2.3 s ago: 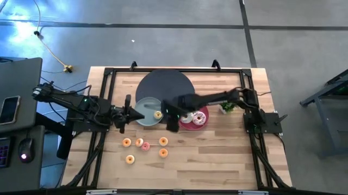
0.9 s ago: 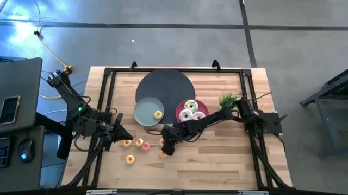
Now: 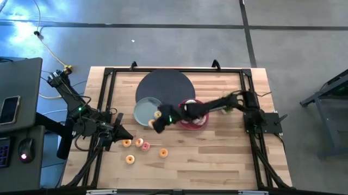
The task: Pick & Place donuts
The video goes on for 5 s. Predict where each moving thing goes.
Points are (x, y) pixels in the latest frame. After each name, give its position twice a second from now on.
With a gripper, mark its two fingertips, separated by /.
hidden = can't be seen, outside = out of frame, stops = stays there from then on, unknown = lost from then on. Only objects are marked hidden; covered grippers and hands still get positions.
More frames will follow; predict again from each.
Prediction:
small green-iced donut: (152, 123) (157, 108) hidden hidden (156, 105) stops
small brown-iced donut: (163, 153) (163, 153) (163, 153) (163, 153) (163, 153) (163, 153) (163, 153) (164, 152) (164, 151) hidden (160, 142)
robot's left gripper: (133, 138)/(133, 138) (135, 132)/(135, 132) (135, 127)/(135, 127) (135, 127)/(135, 127) (135, 128)/(135, 128) (134, 134)/(134, 134) stops
robot's right gripper: (154, 123)/(155, 122) (158, 107)/(158, 107) (157, 105)/(159, 106) (152, 105)/(154, 104) (171, 143)/(172, 139) (163, 151)/(164, 148) (166, 162)/(166, 158) (164, 162)/(163, 155) (166, 161)/(165, 154) (163, 153)/(163, 148) (162, 149)/(163, 147)

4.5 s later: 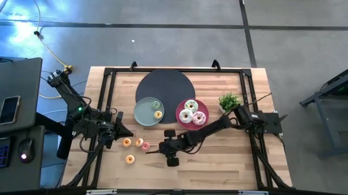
small brown-iced donut: hidden (160, 142) (149, 141) (154, 145) (157, 151) (157, 152) (157, 152) (157, 152) (156, 147) hidden (150, 145)
robot's left gripper: (133, 135)/(133, 135) (133, 135)/(133, 135) (133, 135)/(133, 135) (133, 135)/(133, 135) (133, 134)/(133, 134) (135, 142)/(135, 142) (146, 149)/(146, 149) (152, 153)/(152, 153) (154, 148)/(154, 148) (153, 148)/(153, 148) (146, 142)/(146, 142)
robot's right gripper: (164, 153)/(163, 148) (162, 149)/(162, 146) (148, 143)/(148, 142) (155, 144)/(156, 145) (160, 137)/(163, 136) (168, 148)/(168, 148) (167, 150)/(167, 150) (164, 149)/(164, 149) (164, 151)/(164, 150) (157, 147)/(157, 147) (154, 146)/(154, 146)

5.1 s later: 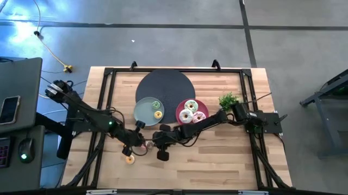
small brown-iced donut: (150, 145) (150, 145) (149, 145) (149, 145) (150, 145) (150, 145) (151, 121) (150, 101) (146, 98) hidden hidden
robot's left gripper: (145, 142)/(145, 142) (144, 144)/(144, 144) (144, 147)/(144, 147) (146, 149)/(146, 149) (147, 148)/(147, 148) (147, 148)/(147, 148) (147, 134)/(147, 134) (138, 116)/(138, 116) (137, 115)/(137, 115) (136, 115)/(136, 115) (135, 114)/(135, 114)
robot's right gripper: (154, 147)/(154, 146) (153, 148)/(154, 141) (152, 146)/(152, 138) (151, 145)/(149, 138) (151, 147)/(149, 140) (152, 148)/(151, 144) (151, 120)/(152, 119) (150, 102)/(151, 101) (149, 101)/(150, 99) (147, 106)/(150, 103) (147, 106)/(150, 103)

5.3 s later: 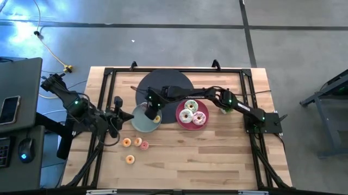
small orange donut: (138, 142) (138, 142) (138, 142) (138, 142) (139, 142) (141, 142) (142, 143) (145, 143) (146, 143) (149, 132) (151, 126)
small pink donut: (144, 146) (144, 146) (144, 146) (144, 146) (146, 145) (146, 145) (149, 146) (152, 147) (152, 146) hidden hidden
robot's left gripper: (134, 116)/(134, 116) (137, 134)/(137, 134) (136, 146)/(136, 146) (132, 142)/(132, 142) (136, 144)/(136, 144) (135, 142)/(135, 142) (137, 141)/(137, 141) (143, 141)/(143, 141) (143, 140)/(143, 140) (138, 137)/(138, 137) (135, 130)/(135, 130)
robot's right gripper: (150, 111)/(152, 108) (154, 140)/(154, 133) (149, 151)/(148, 145) (146, 148)/(148, 143) (145, 142)/(148, 139) (145, 141)/(149, 139) (144, 143)/(148, 140) (146, 145)/(151, 142) (147, 143)/(149, 141) (148, 133)/(148, 133) (157, 129)/(157, 128)

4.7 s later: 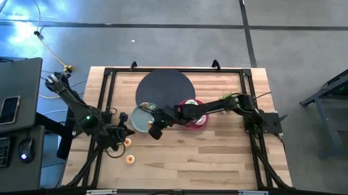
robot's left gripper: (135, 132)/(135, 132) (135, 129)/(135, 129) (135, 129)/(135, 129) (135, 130)/(135, 130) (135, 129)/(135, 129) (134, 123)/(134, 123) (144, 115)/(144, 115) (150, 119)/(150, 119) (153, 121)/(153, 121) (151, 120)/(151, 120) (153, 123)/(153, 123)
robot's right gripper: (152, 125)/(152, 124) (153, 126)/(153, 125) (153, 125)/(153, 124) (153, 124)/(151, 122) (152, 122)/(151, 119) (152, 128)/(154, 125) (162, 130)/(162, 130) (169, 134)/(169, 134) (167, 136)/(167, 136) (165, 134)/(165, 134) (163, 130)/(163, 130)

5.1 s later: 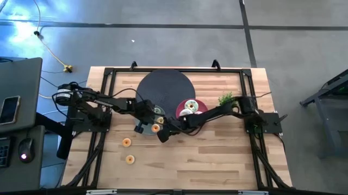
small green-iced donut: (157, 111) (157, 112) (156, 113) hidden hidden hidden (147, 120) (147, 120) (147, 120) stops
small yellow donut: (160, 121) (160, 121) (159, 123) (159, 125) (159, 126) (158, 126) (156, 126) (156, 126) (156, 126) stops
teal plate: (150, 120) (151, 121) (149, 124) (148, 128) (148, 130) (147, 130) (146, 130) (146, 130) (145, 130) (145, 128) (144, 127)
magenta plate: (192, 114) (195, 122) stops
large white donut with green drizzle: (191, 106) (198, 115) (199, 115) stops
large pink drizzled donut: (198, 118) (196, 129) stops
robot's left gripper: (153, 123)/(153, 123) (154, 126)/(154, 126) (157, 127)/(157, 127) (160, 130)/(160, 130) (162, 133)/(162, 133) (160, 135)/(160, 135) (140, 140)/(140, 140) (129, 141)/(129, 141) (131, 135)/(131, 135) (125, 134)/(125, 134) (125, 132)/(125, 132)
robot's right gripper: (164, 132)/(164, 132) (162, 133)/(162, 133) (164, 132)/(164, 132) (164, 132)/(164, 132) (163, 128)/(164, 128) (164, 127)/(166, 125) (163, 142)/(164, 138) (155, 148)/(156, 146) (149, 146)/(150, 144) (144, 142)/(145, 140) (149, 149)/(149, 148)

